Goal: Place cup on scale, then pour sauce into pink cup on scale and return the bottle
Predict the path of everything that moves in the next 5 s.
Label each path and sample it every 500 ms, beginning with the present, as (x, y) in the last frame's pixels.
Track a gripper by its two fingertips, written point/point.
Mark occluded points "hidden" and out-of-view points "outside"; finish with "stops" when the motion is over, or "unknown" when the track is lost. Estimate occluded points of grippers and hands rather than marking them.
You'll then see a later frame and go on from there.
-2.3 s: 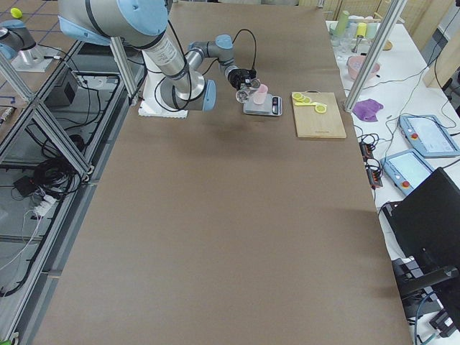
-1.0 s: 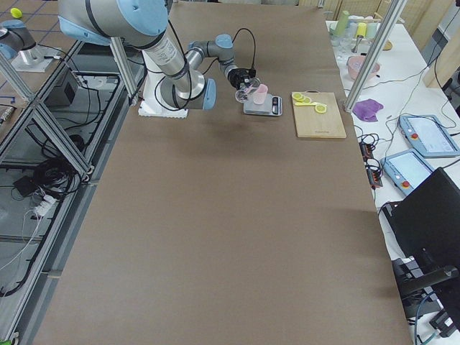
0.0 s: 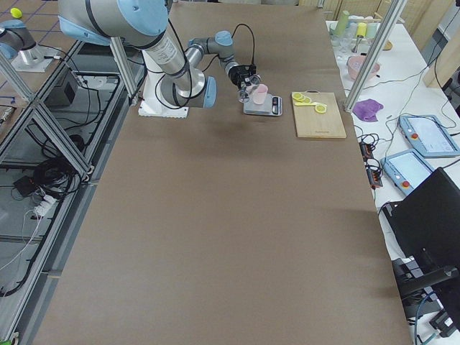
clear glass sauce bottle with metal spout: (249, 88) (251, 88) (253, 88) (254, 88) (257, 89) (264, 90) (270, 91) (278, 98) (285, 116) (286, 138) (288, 153)
black robot gripper: (241, 92)/(251, 93) (245, 94)/(252, 92) (249, 96)/(252, 93) (252, 98)/(252, 94) (256, 100)/(253, 95) (263, 102)/(260, 97) (270, 103)/(266, 98) (278, 111)/(273, 106) (286, 130)/(280, 124) (286, 151)/(283, 144) (286, 167)/(286, 159)

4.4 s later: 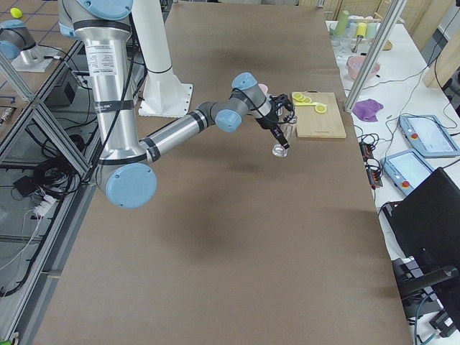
clear glass sauce bottle with metal spout: (285, 134) (288, 149) (289, 164) (287, 169) (285, 175) (284, 178) (283, 181) (282, 183) stops
black robot gripper: (286, 147)/(282, 140) (286, 163)/(285, 156) (286, 178)/(287, 170) (283, 183)/(285, 175) (280, 188)/(283, 181) (278, 191)/(281, 184) (277, 194)/(280, 186) (277, 196)/(280, 188) stops

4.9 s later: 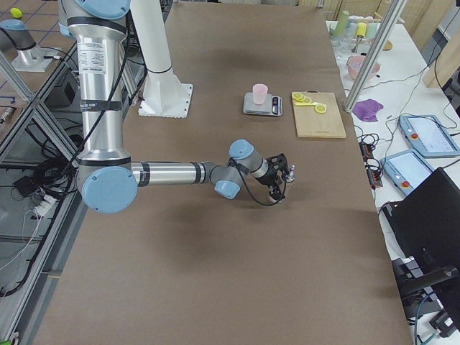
black robot gripper: (277, 199)/(280, 191) (277, 200)/(279, 191) (277, 201)/(279, 191) (272, 201)/(274, 191) (264, 201)/(267, 191) (255, 203)/(258, 194) (243, 209)/(245, 201) (251, 227)/(253, 220) (261, 246)/(262, 239) (269, 260)/(271, 253) (275, 258)/(276, 251)

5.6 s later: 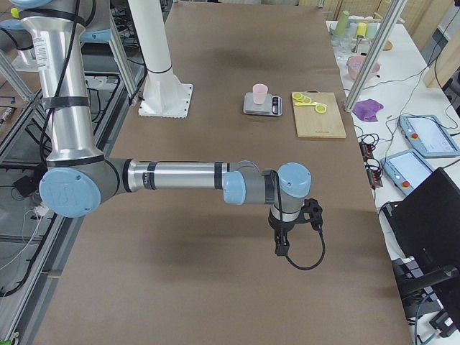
black robot gripper: (282, 256)/(282, 249) (270, 253)/(270, 246) (260, 250)/(260, 243) (252, 246)/(253, 240) (243, 242)/(244, 236) (235, 239)/(235, 233) (232, 238)/(232, 232) stops

